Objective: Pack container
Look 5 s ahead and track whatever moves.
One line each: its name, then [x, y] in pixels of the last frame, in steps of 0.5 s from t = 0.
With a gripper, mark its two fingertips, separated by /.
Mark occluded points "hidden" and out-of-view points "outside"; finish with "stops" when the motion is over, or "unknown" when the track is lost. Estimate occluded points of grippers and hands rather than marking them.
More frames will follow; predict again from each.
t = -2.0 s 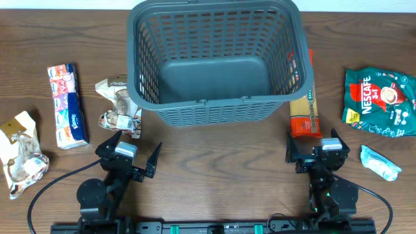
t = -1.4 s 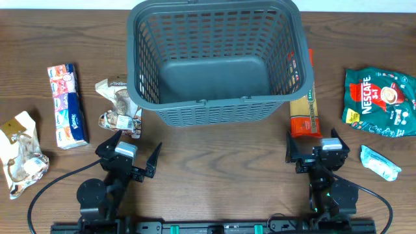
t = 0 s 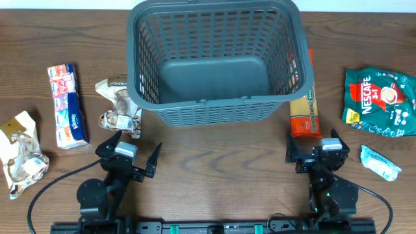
robot's right gripper: [291, 133]/[326, 130] [291, 133]/[326, 130] [291, 133]/[326, 130] [291, 133]/[326, 130] [291, 133]/[326, 130] [291, 133]/[326, 130] [291, 133]/[327, 130] [306, 132]/[342, 136] [349, 98]/[393, 109] [347, 84]/[383, 94] [329, 85]/[359, 91]

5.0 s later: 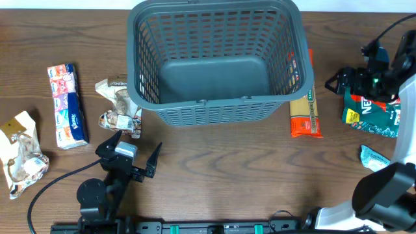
robot's right gripper: [329, 85]/[359, 91] [308, 96]/[334, 99] [292, 107]/[319, 108] [300, 99]/[329, 101] [296, 103]/[325, 105] [294, 103]/[321, 105] [293, 104]/[320, 106] [291, 93]/[317, 95] [281, 92]/[307, 92] [289, 97]/[314, 97] [303, 94]/[303, 94]

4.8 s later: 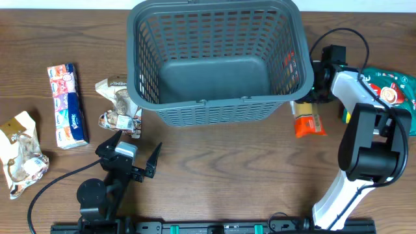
orange spaghetti packet: [303, 92] [306, 90] [315, 88] [343, 65] [372, 42] [379, 25] [330, 26] [280, 28] [239, 47] [232, 58] [226, 81]
robot's right gripper: [296, 97]/[307, 97] [303, 94]/[303, 94] [313, 94]/[314, 94] [347, 74]/[348, 74] [391, 49]/[392, 50] outside outside [270, 20]/[271, 20] [239, 57]/[240, 57] [236, 66]/[237, 65] [230, 89]/[230, 88]

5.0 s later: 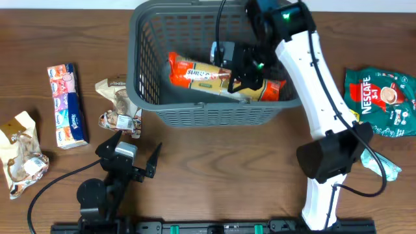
orange spaghetti packet: [226, 80] [229, 97] [226, 104] [224, 109] stops
robot's right gripper: [230, 87]/[230, 86] [231, 102]/[231, 102] [226, 114]/[230, 89] [217, 79]/[229, 51] [287, 19]/[330, 10] [366, 18]/[412, 30] outside [390, 95]/outside [386, 107]/outside [402, 114]/outside [395, 125]/[413, 153]

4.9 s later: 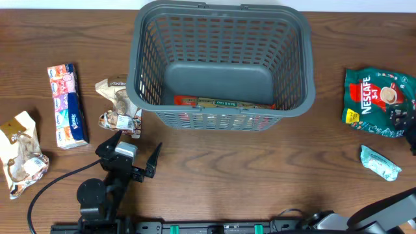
robot's right gripper: [398, 121]/outside [402, 125]/outside [399, 120]/[413, 146] [403, 124]/[415, 152] [402, 131]/[415, 160] [403, 126]/outside [404, 122]/outside [396, 126]/[408, 147] [393, 120]/[406, 143] [392, 114]/[406, 132] [399, 117]/[410, 131]

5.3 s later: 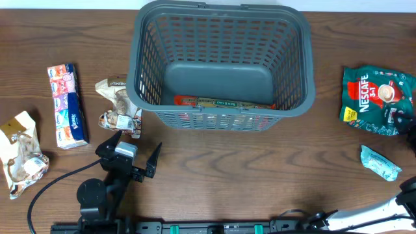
green Nescafe coffee bag: [377, 99] [377, 99] [375, 97] [374, 95] [370, 90] [366, 86] [363, 82] stops
robot's right gripper: [399, 116]/[411, 133] [394, 117]/[406, 134] [387, 119]/[393, 128] [387, 123]/[387, 123] [380, 116]/[380, 116] [379, 102]/[388, 110] [376, 100]/[391, 115] [388, 106]/[403, 126] [380, 105]/[393, 125] [381, 106]/[395, 127] [379, 96]/[387, 112]

